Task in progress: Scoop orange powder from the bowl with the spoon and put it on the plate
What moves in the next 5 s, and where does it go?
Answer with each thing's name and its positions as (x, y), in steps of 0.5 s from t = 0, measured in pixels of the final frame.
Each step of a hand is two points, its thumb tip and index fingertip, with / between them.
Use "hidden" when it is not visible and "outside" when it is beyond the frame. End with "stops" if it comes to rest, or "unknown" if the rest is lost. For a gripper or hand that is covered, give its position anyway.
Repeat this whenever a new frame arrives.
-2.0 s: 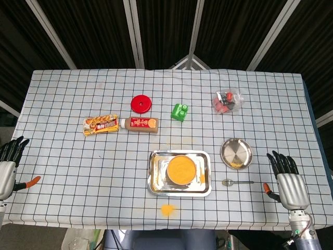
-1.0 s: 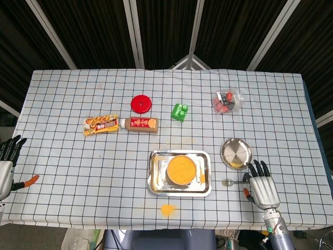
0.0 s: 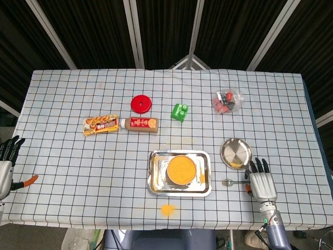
metal spoon: (237, 182) (237, 182) (237, 182) (237, 182) (237, 184) (237, 182) (236, 175) (215, 169) (191, 174) (189, 171) (190, 171)
right robot hand: (247, 184)/(246, 178) (248, 184)/(247, 178) (248, 184)/(247, 179) (247, 184)/(246, 180) (247, 185)/(246, 182) (247, 183)/(246, 180) (245, 176)/(245, 173) (225, 170)/(225, 167) (200, 175)/(200, 171) (199, 172)/(198, 168) (200, 174)/(199, 167)

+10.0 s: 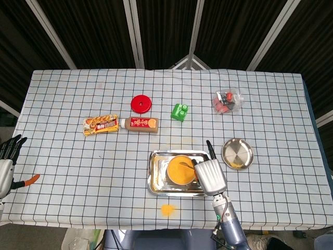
metal spoon: (191, 167) (192, 167) (190, 168) (193, 173) (191, 170) (192, 169) (191, 174) (190, 179) (190, 180) (188, 175) (190, 179)
right robot hand: (196, 172)/(194, 166) (196, 172)/(193, 166) (194, 173)/(191, 167) (197, 177)/(194, 171) (196, 174)/(193, 168) (196, 173)/(194, 167) (195, 180)/(193, 173) (191, 183)/(188, 177) (189, 183)/(188, 177) (188, 178)/(187, 173) (189, 182)/(188, 177)

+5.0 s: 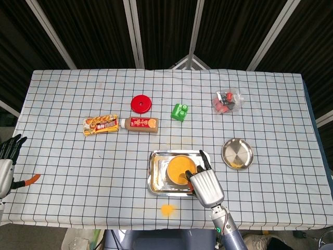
metal spoon: (190, 179) (191, 179) (191, 176) (189, 172) (189, 170) (192, 174) (193, 179) (193, 176) (193, 169) (192, 168) (190, 167)
right robot hand: (189, 182)/(188, 177) (190, 182)/(190, 177) (189, 176)/(189, 172) (187, 172)/(186, 167) (187, 171)/(186, 167) (191, 176)/(190, 172) (193, 181)/(192, 177) (191, 177)/(190, 174) (191, 170)/(190, 167) (191, 169)/(190, 165) (189, 168)/(189, 164)

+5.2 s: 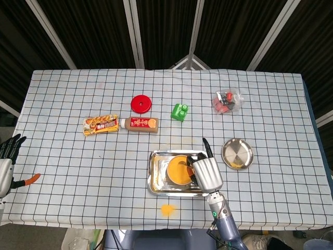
metal spoon: (189, 166) (189, 170) (191, 176) (189, 177) (190, 176) (193, 164) (239, 147) (239, 154) (239, 157) (241, 160) (241, 160)
right robot hand: (188, 167)/(188, 164) (191, 173)/(190, 169) (193, 179)/(193, 175) (190, 179)/(190, 176) (191, 178)/(191, 174) (195, 167)/(195, 164) (237, 147)/(239, 144) (240, 155)/(241, 153) (240, 158)/(242, 156) (246, 161)/(248, 156) (254, 162)/(258, 149)

